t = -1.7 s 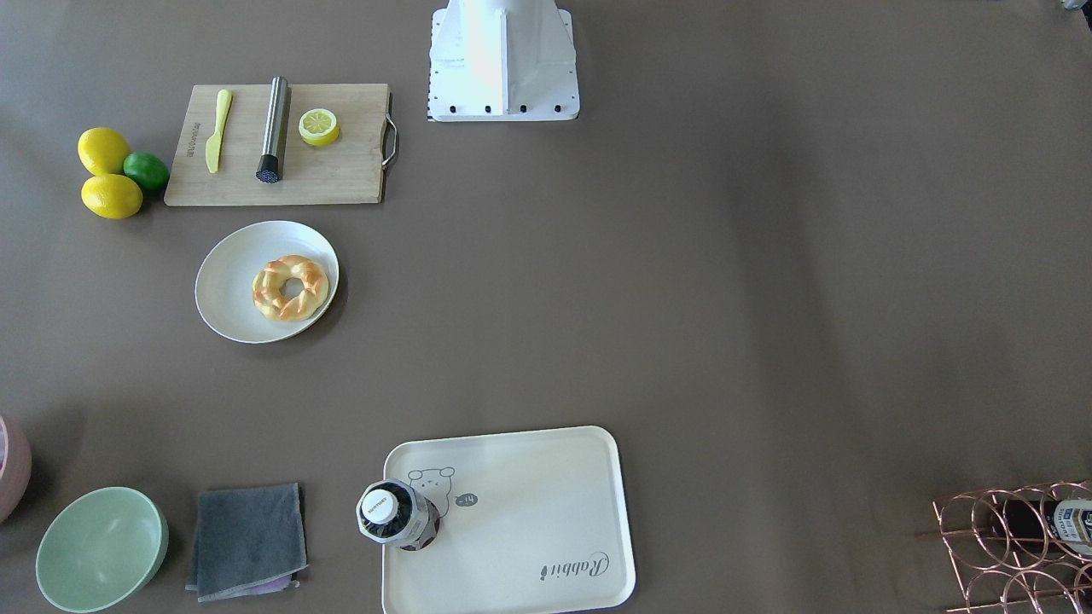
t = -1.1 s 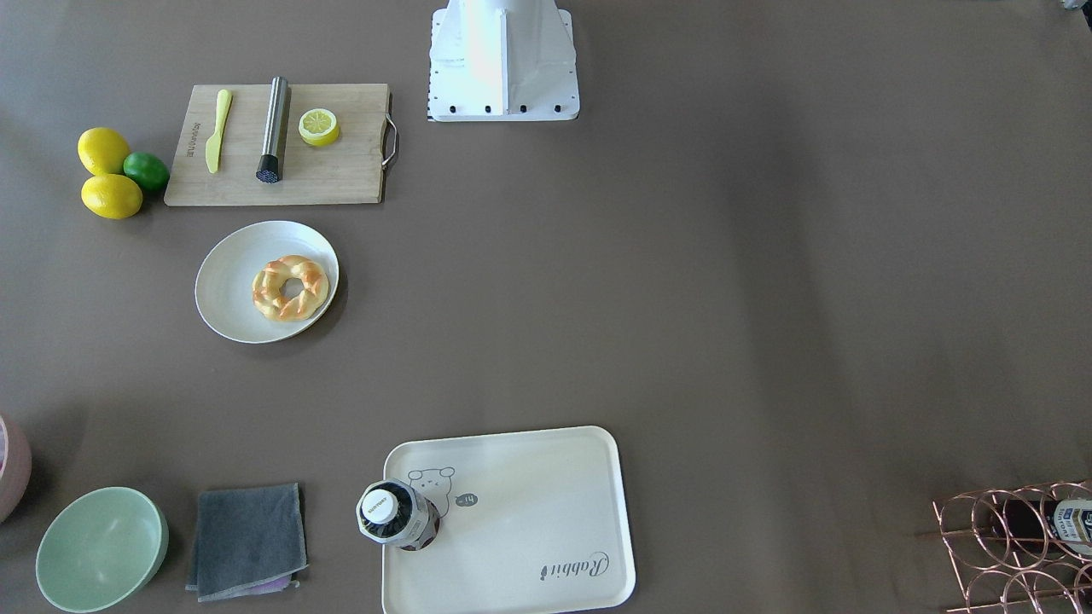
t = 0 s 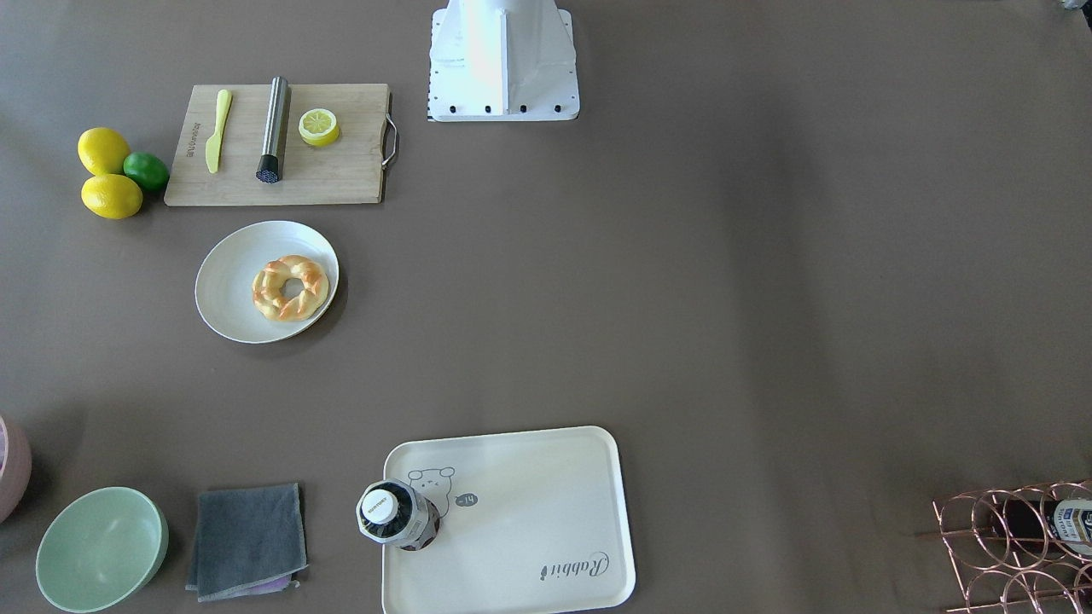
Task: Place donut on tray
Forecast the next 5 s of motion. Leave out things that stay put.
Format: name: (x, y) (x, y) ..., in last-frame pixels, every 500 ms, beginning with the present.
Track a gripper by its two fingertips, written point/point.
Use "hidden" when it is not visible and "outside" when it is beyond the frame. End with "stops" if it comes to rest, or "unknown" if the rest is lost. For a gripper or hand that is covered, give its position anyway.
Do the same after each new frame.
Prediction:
white plate: (266, 281) (266, 281) (266, 281) (266, 281) (266, 281) (267, 281) (269, 281) (270, 281) (276, 281) (296, 280) (366, 272)
golden twisted donut: (290, 288) (290, 288) (290, 288) (290, 288) (290, 288) (291, 288) (293, 288) (293, 288) (299, 288) (320, 288) (388, 282)
robot's left gripper: outside outside outside outside outside outside outside outside outside outside outside/(1077, 218)
robot's right gripper: outside outside outside outside (116, 277)/(54, 283) (210, 285)/(158, 286) (235, 286)/(200, 286) (225, 283)/(194, 284) (215, 284)/(201, 284) (223, 279)/(221, 279) (293, 281)/(291, 281)

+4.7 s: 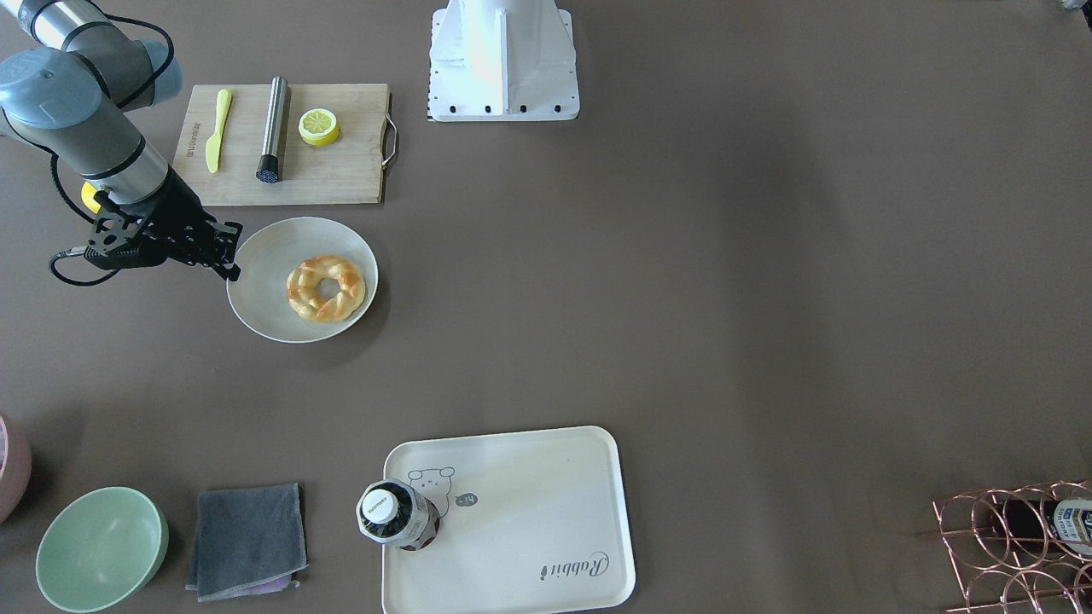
white plate: (302, 280) (393, 269) (484, 258) (571, 247) (600, 249) (630, 250) (648, 245) (651, 241) (650, 240) (639, 271) (616, 335)
golden twisted donut: (326, 288) (415, 279) (503, 270) (587, 261) (617, 263) (646, 265) (663, 261) (667, 257) (666, 255) (656, 285) (637, 346)
robot's left gripper: outside outside/(1048, 225) (958, 259)/(910, 245) (827, 257)/(780, 244) (759, 244)/(717, 231) (733, 237)/(710, 230) (724, 236)/(708, 230) (717, 234)/(714, 234) (718, 237)/(716, 236) (707, 261)/(704, 260) (662, 336)/(660, 337)
robot's right gripper: (236, 278)/(234, 278) (332, 276)/(330, 277) (453, 246)/(451, 246) (532, 218)/(530, 217) (568, 223)/(566, 223) (572, 222)/(570, 222) (579, 217)/(577, 217) (579, 216)/(577, 216) (583, 225)/(558, 220) (569, 204)/(502, 197) (446, 260)/(374, 257)

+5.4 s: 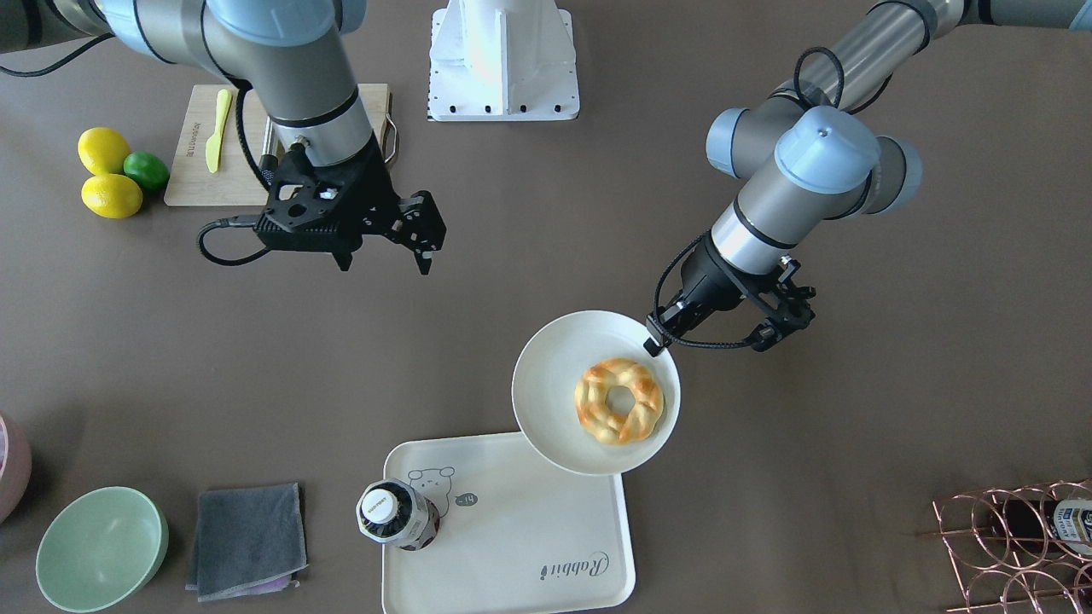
white plate: (595, 392) (560, 496) (543, 530) stops
golden twisted donut: (619, 401) (585, 497) (568, 526) (568, 508) stops
robot's left gripper: (622, 417)/(621, 419) (602, 462)/(601, 464) (580, 459)/(575, 464) (657, 385)/(612, 408) (828, 320)/(768, 330) (1084, 279)/(1012, 276) outside outside outside outside outside
robot's right gripper: (338, 300)/(261, 301) (215, 320)/(133, 325) (146, 324)/(64, 334) (70, 337)/outside outside outside outside outside stops

